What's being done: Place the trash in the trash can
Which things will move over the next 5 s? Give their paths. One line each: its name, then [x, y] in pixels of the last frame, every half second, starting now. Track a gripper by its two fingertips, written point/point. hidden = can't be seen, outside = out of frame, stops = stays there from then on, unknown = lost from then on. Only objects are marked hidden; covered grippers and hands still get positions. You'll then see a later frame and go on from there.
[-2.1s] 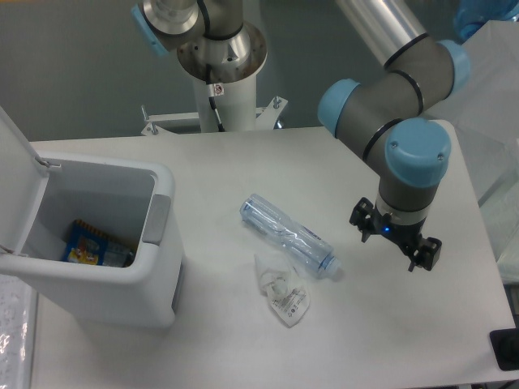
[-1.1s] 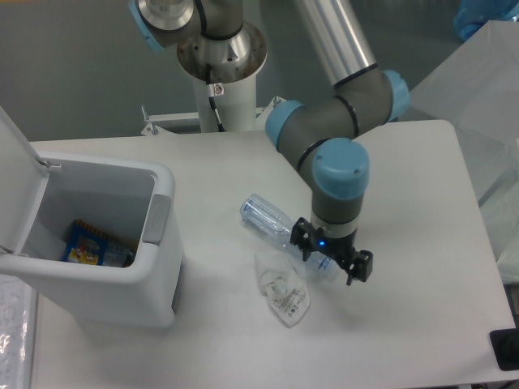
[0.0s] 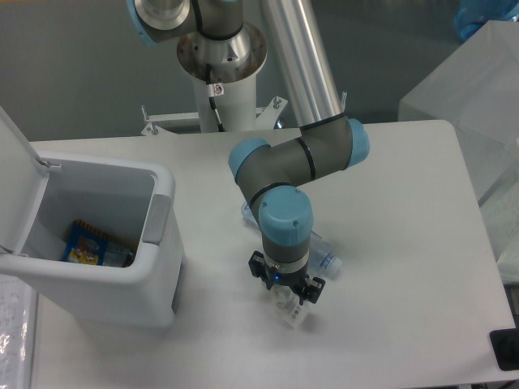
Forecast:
crumpled white plastic wrapper: [286, 295] [291, 304] [290, 323] [275, 335] [211, 292] [133, 234] [116, 233] [114, 250] stops
gripper: [305, 301]/[272, 286] [290, 298]/[285, 296] [289, 312]/[285, 310] [277, 338]/[273, 336] [235, 308]/[231, 307] [137, 227]/[132, 224] [105, 207]/[54, 173] [154, 210]/[92, 174] [309, 248]/[249, 231] [348, 270]/[299, 273] [344, 270]/[301, 279]

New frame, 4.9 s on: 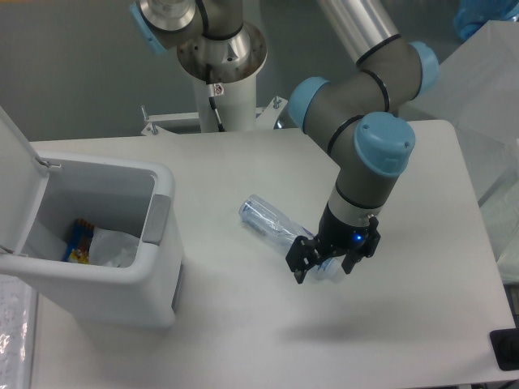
clear plastic bottle: [289, 237] [289, 237] [289, 237] [289, 237] [290, 234] [290, 236] [288, 244] [285, 252] [266, 257] [189, 250] [118, 234]
gripper: [342, 271]/[299, 280] [353, 255]/[311, 269] [358, 253]/[322, 273] [353, 256]/[320, 278] [340, 273]/[331, 279] [337, 275]/[332, 278] [369, 288]/[362, 292] [358, 304]/[356, 305] [320, 297]/[320, 297] [181, 283]/[181, 283] [99, 267]/[99, 267]

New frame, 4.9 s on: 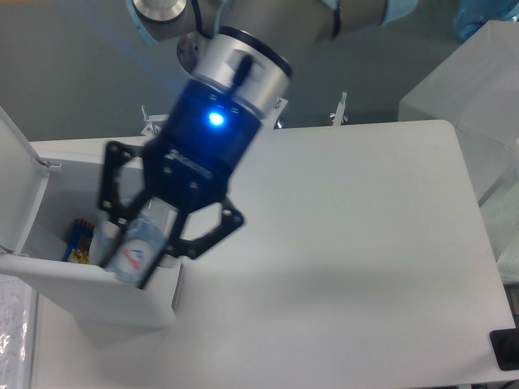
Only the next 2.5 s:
clear plastic bottle: [132, 241] [68, 209] [70, 203] [81, 229] [95, 246] [110, 250]
gripper: [128, 276]/[128, 276] [44, 239]/[44, 239] [40, 230]/[40, 230] [62, 244]/[10, 198] [189, 243]/[122, 203] [374, 251]/[308, 231]

